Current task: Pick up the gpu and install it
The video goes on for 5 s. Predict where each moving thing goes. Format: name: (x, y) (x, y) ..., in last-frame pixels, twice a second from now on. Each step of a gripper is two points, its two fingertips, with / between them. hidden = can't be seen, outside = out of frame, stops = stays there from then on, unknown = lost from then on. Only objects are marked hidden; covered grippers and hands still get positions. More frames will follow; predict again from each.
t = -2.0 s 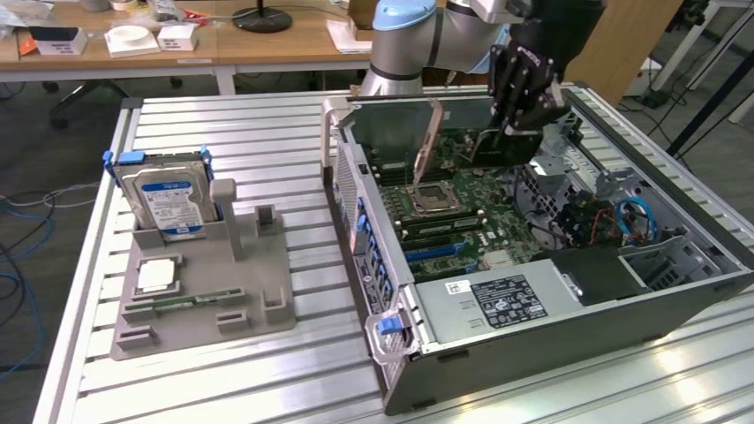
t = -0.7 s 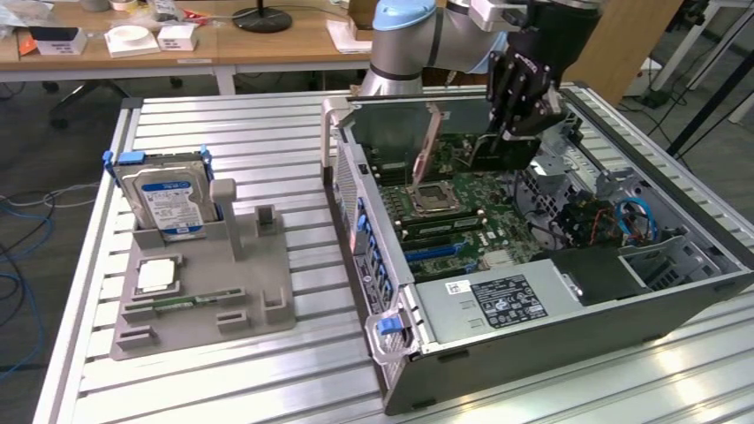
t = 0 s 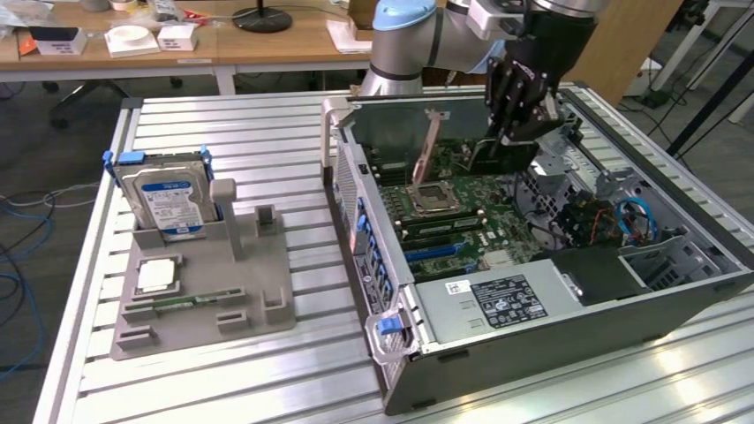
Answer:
graphics card with metal bracket: (472, 157) (471, 161) (471, 164) (469, 167) (468, 170) (467, 172) (466, 174) (465, 176) stops
gripper: (491, 146)/(496, 154) (490, 149)/(495, 158) (489, 153)/(495, 161) (488, 156)/(494, 164) (488, 158)/(493, 167) (487, 161)/(492, 169) (486, 163)/(491, 172) stops

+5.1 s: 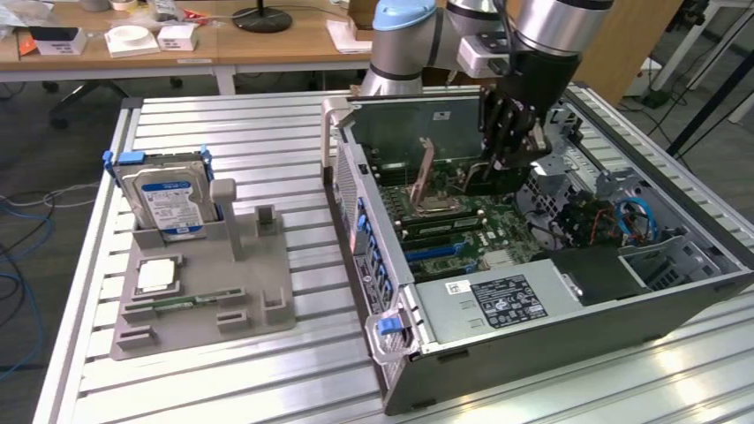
graphics card with metal bracket: (464, 180) (463, 183) (461, 185) (461, 187) (460, 188) (458, 190) (457, 192) (456, 194) (455, 196) stops
gripper: (485, 169)/(490, 177) (484, 171)/(489, 180) (482, 173)/(487, 182) (481, 175)/(486, 184) (480, 177)/(485, 185) (479, 179)/(484, 187) (478, 180)/(482, 189) (477, 182)/(482, 191) (476, 184)/(481, 193) stops

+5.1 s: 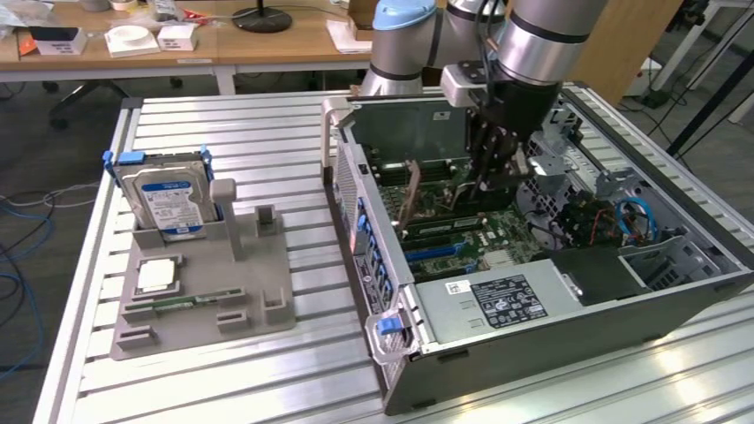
graphics card with metal bracket: (451, 200) (450, 203) (450, 203) (449, 203) (448, 205) (447, 207) (446, 210) (445, 212) (443, 214) stops
gripper: (472, 189)/(477, 197) (471, 191)/(476, 199) (471, 191)/(476, 199) (471, 191)/(475, 200) (470, 193)/(475, 202) (469, 195)/(474, 204) (469, 197)/(474, 206) (467, 199)/(472, 208) (465, 201)/(470, 209) stops

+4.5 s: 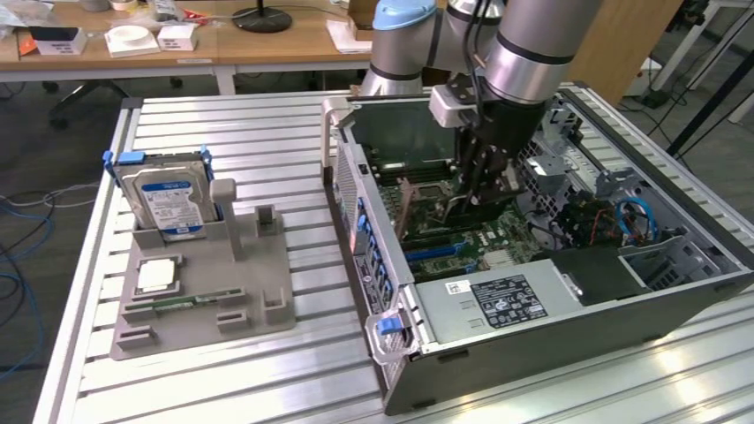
graphics card with metal bracket: (442, 216) (440, 217) (438, 219) (436, 220) (434, 222) (432, 223) (430, 225) (428, 227) (427, 228) stops
gripper: (463, 202)/(468, 211) (462, 203)/(467, 212) (459, 205)/(464, 213) (456, 206)/(461, 215) (455, 208)/(460, 217) (453, 210)/(458, 219) (451, 212)/(456, 221) (449, 214)/(454, 223) (446, 217)/(451, 226) stops

